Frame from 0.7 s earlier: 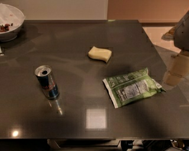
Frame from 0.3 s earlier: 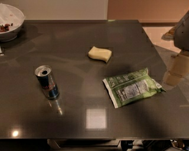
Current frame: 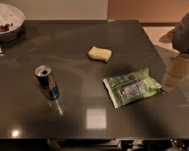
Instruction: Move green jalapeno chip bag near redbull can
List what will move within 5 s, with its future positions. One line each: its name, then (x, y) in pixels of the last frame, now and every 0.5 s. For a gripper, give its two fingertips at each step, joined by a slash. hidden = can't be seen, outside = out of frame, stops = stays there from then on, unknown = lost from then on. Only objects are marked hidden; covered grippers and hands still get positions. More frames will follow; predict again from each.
green jalapeno chip bag: (132, 88) (132, 88) (132, 88) (132, 88) (131, 88) (130, 90) (127, 91) (121, 91) (112, 92) (103, 93) (97, 94)
robot gripper: (160, 41)/(165, 89) (154, 48)/(162, 94) (148, 56)/(157, 98) (142, 62)/(152, 103) (139, 69)/(148, 100) (138, 78)/(143, 93) (135, 80)/(138, 88) (129, 80)/(131, 86) (119, 80)/(121, 86) (110, 80)/(112, 86) (104, 81)/(107, 87)

